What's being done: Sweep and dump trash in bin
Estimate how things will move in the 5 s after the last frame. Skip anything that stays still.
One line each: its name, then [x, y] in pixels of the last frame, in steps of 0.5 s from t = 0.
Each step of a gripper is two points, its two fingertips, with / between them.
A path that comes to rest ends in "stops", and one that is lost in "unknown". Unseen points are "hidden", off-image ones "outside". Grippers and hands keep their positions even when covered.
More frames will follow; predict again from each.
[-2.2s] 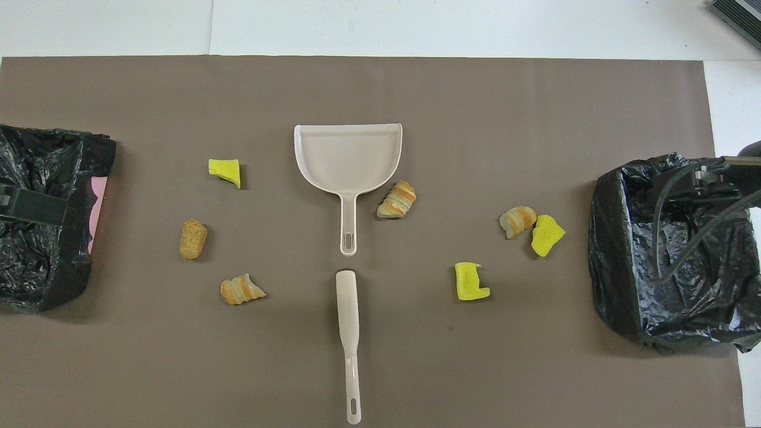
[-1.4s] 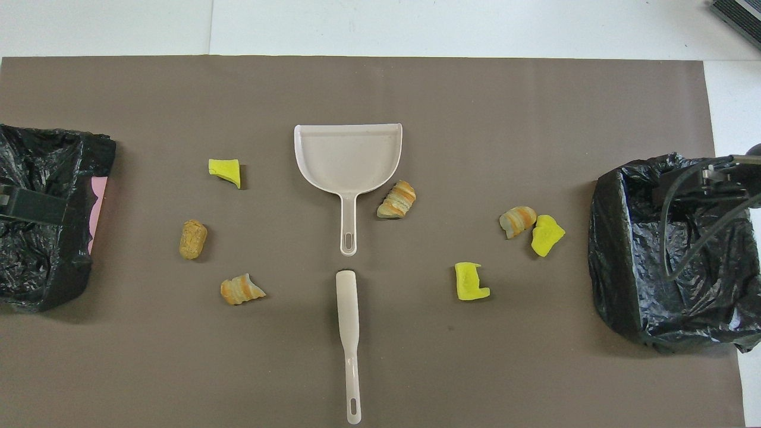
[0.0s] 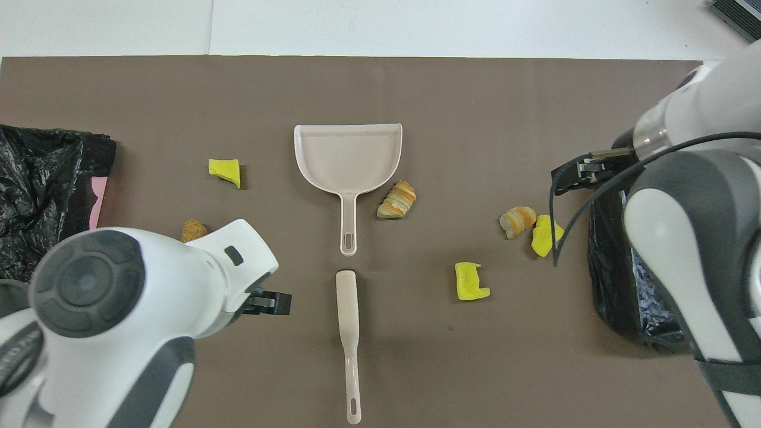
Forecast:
beige dustpan: [348, 166] [348, 166] [348, 166] [348, 166] [348, 166] [348, 166] [350, 166] [353, 161] [351, 154] [341, 173] [342, 214]
beige hand brush: [350, 341] [350, 341] [350, 341] [350, 341] [339, 342] [288, 334] [228, 313] [177, 303] [165, 299] [201, 287] [219, 293]
brown nugget: [193, 239] [193, 239] [193, 239] [193, 239] [193, 239] [193, 239] [193, 239] [193, 239] [194, 238] [211, 233] [235, 227]
robot's left gripper: [275, 302]/[217, 295] [349, 349]/[299, 346] [370, 372]/[324, 369] [361, 374]/[337, 373] [347, 379]/[334, 378] [295, 367]/[281, 367] [238, 344]/[224, 346] [179, 328]/[165, 333] [182, 325]/[169, 331] [221, 312]/[208, 317] [234, 314]/[220, 318]
robot's right gripper: [608, 183]/[552, 187] [495, 187]/[444, 187] [434, 202]/[386, 197] [391, 211]/[345, 205] [370, 221]/[339, 216] [367, 220]/[340, 217] [364, 224]/[338, 221] [358, 223]/[343, 223] [372, 211]/[357, 213] [392, 213]/[379, 222] [405, 230]/[400, 244]

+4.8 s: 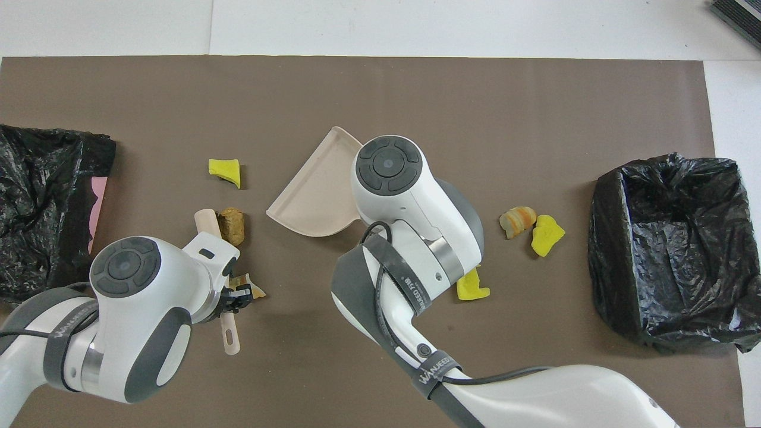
beige dustpan: [334, 195] [350, 236] [357, 241] [355, 243] [353, 244] [350, 245] [350, 244] stops
beige hand brush: [218, 279] [220, 309] [219, 328] [236, 307] [261, 290] [314, 281] [311, 247] [233, 202] [171, 181] [178, 199] [225, 230]
yellow-green sponge piece: [226, 172] [226, 172] [226, 172] [226, 172] [226, 172] [226, 172] [226, 172] [226, 172] [226, 172] [246, 179] [282, 191]
brown nugget: [232, 227] [238, 227] [239, 227] [249, 221] [265, 212] [270, 209] [270, 209] [270, 209] [270, 209] [276, 213] [287, 218]
striped croissant piece: [241, 289] [241, 289] [241, 289] [260, 284] [287, 279] [339, 276] [350, 264] stops
robot's left gripper: [232, 307]/[219, 311] [235, 336]/[221, 341] [243, 347]/[231, 356] [260, 319]/[249, 326] [269, 318]/[256, 319] [329, 315]/[317, 315] [324, 278]/[312, 278] [238, 227]/[225, 225] [149, 207]/[137, 201] [146, 230]/[136, 223] [206, 266]/[196, 259]
robot's right gripper: [394, 223]/[384, 235] [420, 231]/[418, 246] [425, 226]/[425, 241] [423, 227]/[424, 242] [422, 231]/[423, 245] stops

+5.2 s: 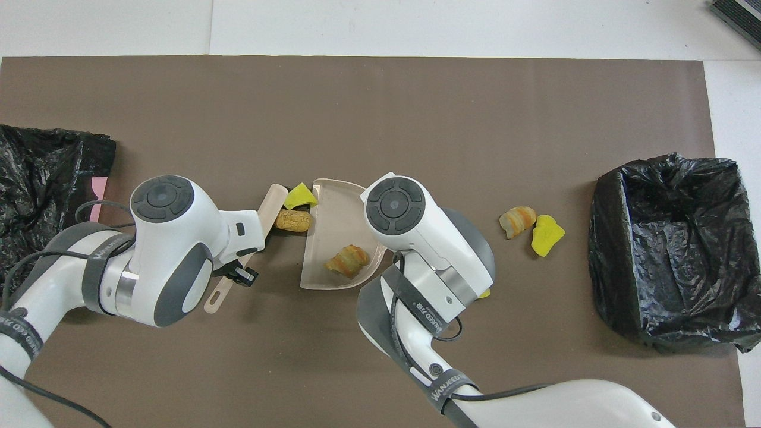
beige dustpan: [350, 238] [350, 238] [353, 235] [370, 226] [376, 226] [366, 229] [358, 228] [357, 227] [387, 206] [470, 188] [571, 187]
beige hand brush: [247, 245] [284, 255] [301, 263] [305, 276] [313, 294] [325, 321] [336, 352] [325, 381] [329, 383] [339, 386] [342, 388]
yellow-green sponge piece: [300, 196] [319, 198] [333, 205] [332, 214] [331, 228] [329, 240] [326, 247] [325, 245] [353, 227] [432, 215] [532, 215]
brown nugget: [293, 221] [346, 223] [363, 216] [381, 208] [386, 209] [378, 214] [370, 216] [370, 215] [403, 192] [480, 174] [576, 171]
striped croissant piece: [348, 260] [349, 262] [353, 260] [368, 252] [372, 252] [361, 255] [348, 256] [346, 254] [377, 236] [457, 222] [556, 221]
robot's left gripper: [238, 277]/[228, 271] [286, 291]/[275, 286] [301, 296]/[290, 292] [300, 302]/[287, 299] [315, 333]/[302, 330] [332, 348]/[319, 346] [330, 394]/[316, 391] [316, 421]/[302, 418] [335, 419]/[322, 420] [348, 423]/[335, 423] [351, 422]/[339, 423]
robot's right gripper: [420, 235]/[419, 249] [420, 235]/[419, 249] [422, 234]/[420, 249] [448, 224]/[445, 238] [448, 234]/[445, 248] [433, 244]/[428, 258] [424, 252]/[418, 265] [423, 253]/[416, 266] [462, 227]/[456, 241] [549, 200]/[544, 215] [656, 188]/[655, 204]

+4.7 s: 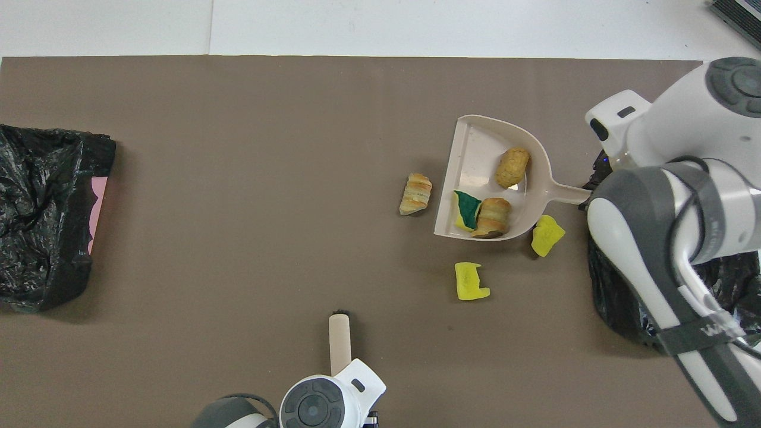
beige dustpan: [507, 182] [609, 190] [691, 212] [760, 250] [739, 256] [758, 265] [715, 245] [623, 224] [515, 200] [443, 178] [389, 167]
yellow-green sponge piece: [466, 210] [570, 219] [655, 238] [726, 270] [669, 273] [657, 272] hidden [655, 272] hidden hidden [655, 272]
brown nugget: [512, 168] [613, 173] [697, 191] [759, 226] [690, 219] [647, 199] [640, 196] hidden hidden [640, 196] [640, 196]
striped croissant piece: [492, 218] [594, 225] [682, 246] [750, 279] [706, 281] [680, 282] hidden [675, 282] hidden [675, 282] [675, 282]
robot's left gripper: [349, 423]/[336, 424] [351, 422]/[338, 423] [359, 421]/[328, 423] [361, 366]/[313, 365] [307, 262]/[256, 259] [203, 205]/[142, 193] [108, 200]/[37, 181] [89, 192]/[15, 175] [85, 190]/[10, 173] [85, 191]/[10, 173] [82, 196]/[7, 179]
robot's right gripper: [586, 191]/[583, 206] [698, 192]/[697, 208] outside outside outside outside outside [724, 229]/[721, 247] [587, 233]/[578, 246] [496, 234]/[483, 242] [420, 237]/[404, 240]

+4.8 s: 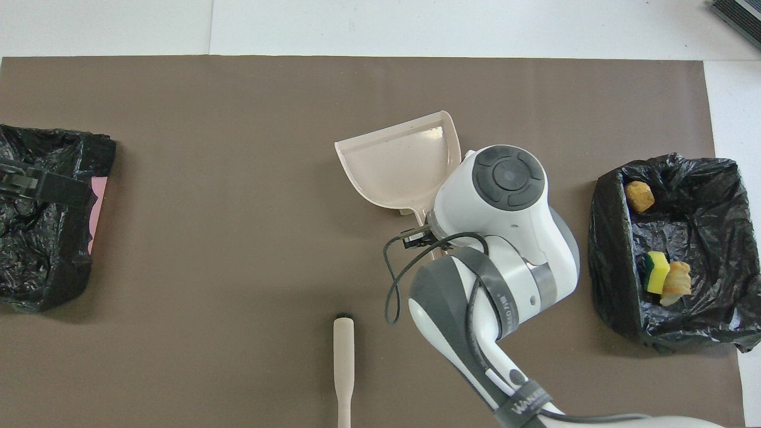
beige dustpan: [402, 165] [360, 171] [343, 170] [342, 170] [342, 170] [342, 170] [342, 170] [342, 170] [342, 168] [332, 162] [323, 172]
robot's left gripper: [82, 194]/[7, 177] [82, 199]/[7, 182] [82, 209]/[8, 192] [89, 201]/[16, 184] [196, 184]/[134, 171] [305, 204]/[253, 196] [350, 217]/[305, 213] [359, 223]/[316, 222] [345, 221]/[331, 221] [327, 214]/[313, 212] [286, 218]/[274, 209]
robot's right gripper: [440, 236]/[425, 240] [373, 236]/[358, 237] [361, 229]/[332, 228] [383, 249]/[335, 249] [381, 330]/[331, 330] [387, 389]/[337, 389] [377, 409]/[331, 408] [362, 412]/[337, 412] [356, 412]/[338, 411] [356, 413]/[336, 412] [355, 421]/[342, 421]

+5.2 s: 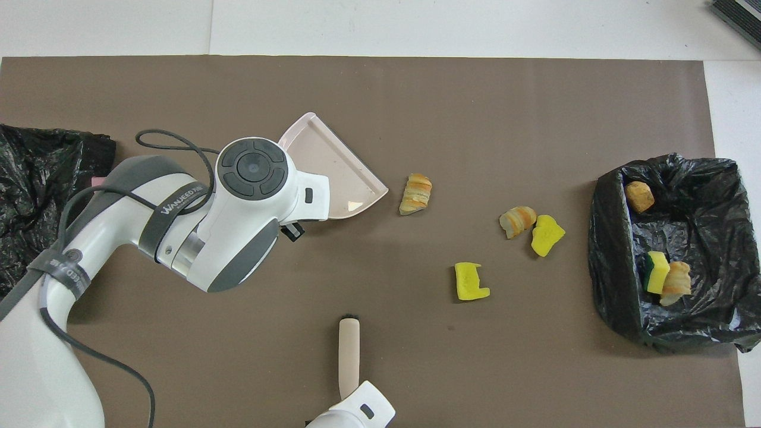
beige dustpan: [321, 178] [315, 196] [328, 215] [334, 221] [337, 224] [337, 225] [337, 225] [337, 225] [337, 226] [338, 229] [338, 237]
beige hand brush: [348, 390] [406, 358] [490, 318] [554, 299] [570, 287] [540, 274] [470, 260] [403, 260] [406, 263] [464, 287] [506, 335]
striped croissant piece: [416, 194] [416, 194] [416, 194] [416, 194] [416, 194] [416, 194] [397, 192] [361, 190] [355, 194] [363, 199] [366, 206]
striped croissant piece: [517, 221] [517, 221] [517, 221] [517, 221] [516, 221] [497, 217] [421, 217] [347, 230] [323, 240] [323, 242] [325, 249]
yellow sponge piece: [547, 235] [547, 235] [547, 235] [547, 235] [543, 233] [520, 224] [444, 218] [371, 227] [347, 236] [348, 239] [350, 246]
robot's left gripper: [278, 219]/[267, 208] [255, 220]/[250, 206] [265, 232]/[262, 217] [268, 236]/[265, 221] [272, 241]/[271, 226] [272, 242]/[271, 227] [272, 242]/[271, 227] [272, 242]/[271, 228] [273, 241]/[271, 227] [273, 242]/[272, 228] [275, 248]/[274, 233]
robot's right gripper: [357, 422]/[344, 422] [408, 393]/[395, 390] [486, 349]/[472, 343] [573, 316]/[559, 311] [578, 315]/[565, 312] [548, 297]/[535, 296] [482, 278]/[470, 279] [401, 283]/[390, 286] [417, 284]/[405, 288] [480, 310]/[466, 310] [514, 371]/[500, 367]

